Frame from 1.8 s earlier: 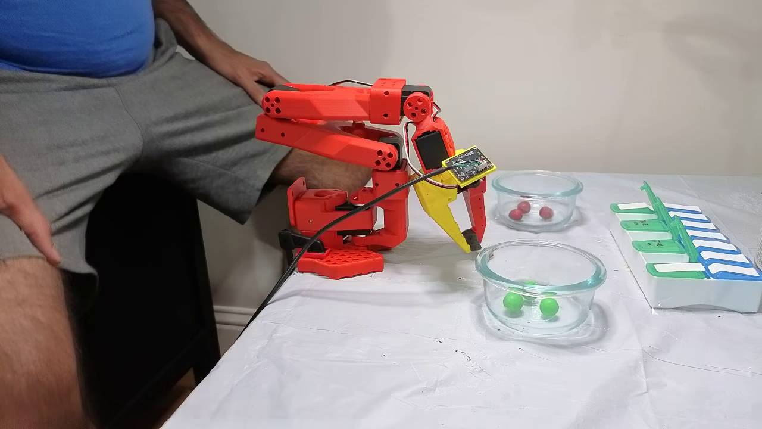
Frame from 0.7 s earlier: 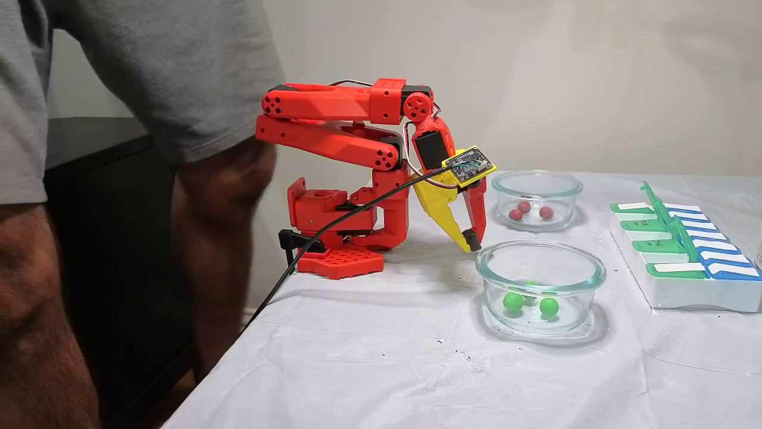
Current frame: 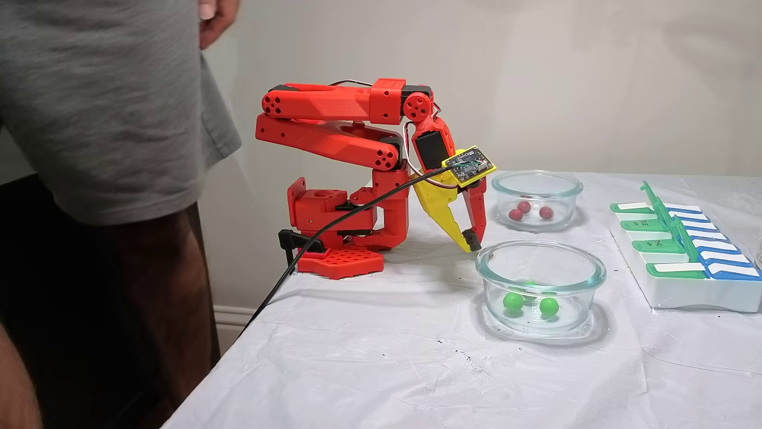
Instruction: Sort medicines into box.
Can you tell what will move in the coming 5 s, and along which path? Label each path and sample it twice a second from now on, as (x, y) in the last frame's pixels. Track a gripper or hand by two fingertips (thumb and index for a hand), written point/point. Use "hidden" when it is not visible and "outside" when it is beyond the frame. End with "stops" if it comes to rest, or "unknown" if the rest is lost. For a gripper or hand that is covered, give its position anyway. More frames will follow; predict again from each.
gripper: (469, 253)/(477, 249) (469, 253)/(477, 249) (469, 253)/(477, 249) (469, 253)/(477, 249) (468, 254)/(477, 251) (468, 253)/(477, 249) (474, 238)/(483, 233) (497, 178)/(506, 172) (511, 98)/(518, 90) (516, 144)/(523, 139) (526, 166)/(533, 161)
hand on the right: (207, 15)/(202, 46) (79, 21)/(71, 35) outside outside outside outside outside outside outside outside outside

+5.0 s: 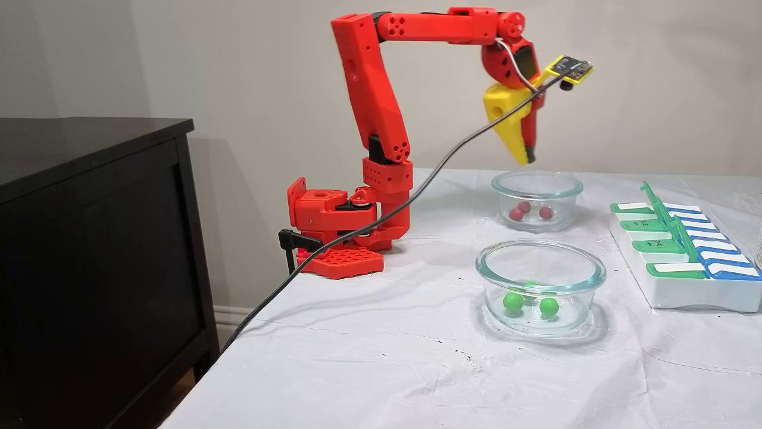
gripper: (525, 166)/(532, 161) (537, 164)/(545, 161) (524, 187)/(547, 178) (519, 193)/(540, 189) (518, 204)/(537, 200) (518, 210)/(536, 207) (517, 209)/(533, 208) (515, 209)/(531, 206) (514, 209)/(534, 209) (511, 197)/(531, 195) (505, 191)/(522, 189)

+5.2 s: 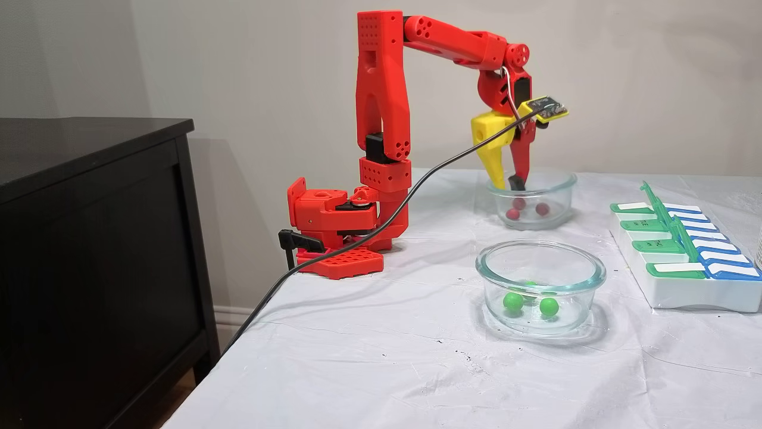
red ball: (542, 209) (516, 210) (517, 209) (522, 205) (531, 196) (565, 173) (596, 179) (627, 186) (632, 209) hidden hidden
gripper: (501, 192)/(518, 189) (501, 207)/(517, 206) (503, 206)/(520, 209) (512, 208)/(525, 210) (521, 201)/(534, 202) (556, 180)/(571, 178) (588, 188)/(603, 185) (619, 197)/(635, 192) (625, 219)/(641, 213) (624, 218)/(651, 203) (579, 191)/(591, 187)

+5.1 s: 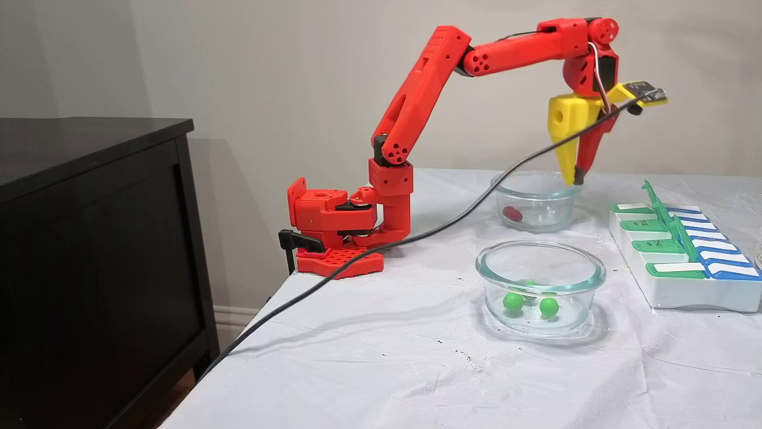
gripper: (570, 186)/(579, 184) (530, 188)/(545, 186) (489, 191)/(511, 188) (499, 189)/(520, 187) (508, 187)/(530, 186) (511, 193)/(534, 193) (507, 210)/(531, 212) stops

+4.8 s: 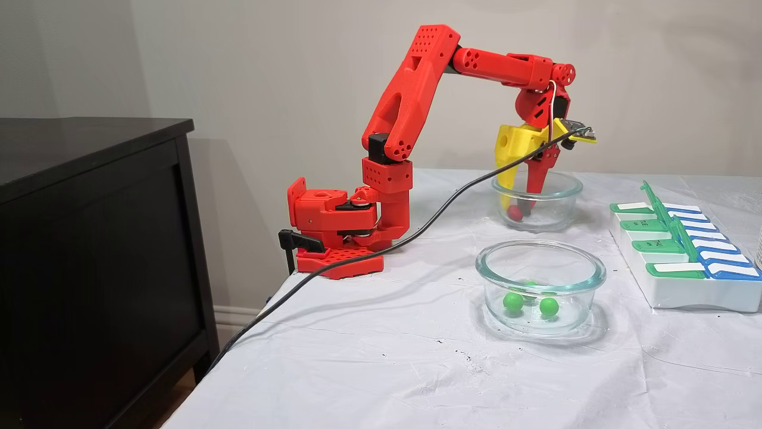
red ball: (512, 211) (514, 211) (516, 211) (517, 211) (517, 211) (517, 211) (515, 212) (514, 212) (514, 212) (539, 188) (564, 160)
red ball: (516, 216) (516, 216) (516, 216) (516, 216) (516, 216) (516, 216) (519, 216) (527, 217) (528, 217) stops
gripper: (505, 210)/(525, 214) (507, 210)/(526, 214) (506, 209)/(526, 214) (505, 209)/(525, 214) (505, 210)/(524, 215) (505, 210)/(524, 216) (505, 213)/(522, 213) (505, 214)/(521, 212) (505, 214)/(520, 212) (532, 193)/(547, 191) (556, 166)/(571, 163)

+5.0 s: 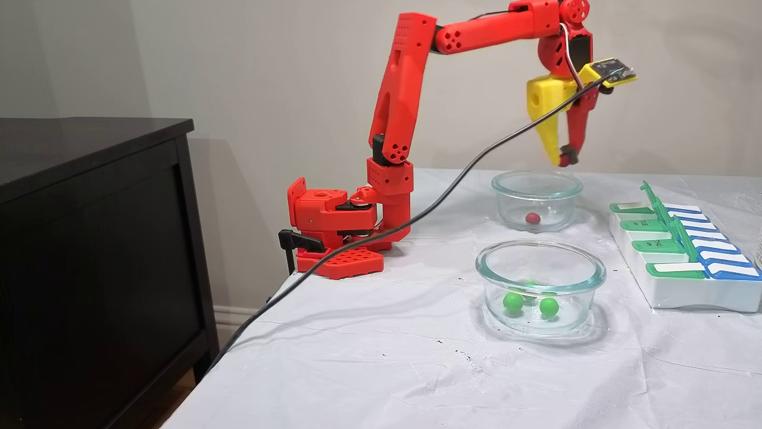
red ball: (564, 160) (604, 178) (628, 203) (643, 219) hidden hidden hidden hidden hidden hidden hidden
gripper: (556, 166)/(571, 163) (596, 186)/(613, 179) (620, 212)/(639, 204) (635, 228)/(653, 220) (639, 240)/(664, 228) (616, 216)/(627, 212) (576, 166)/(585, 161) (534, 182)/(541, 179) (529, 189)/(536, 185) (527, 204)/(533, 199) (525, 219)/(529, 213)

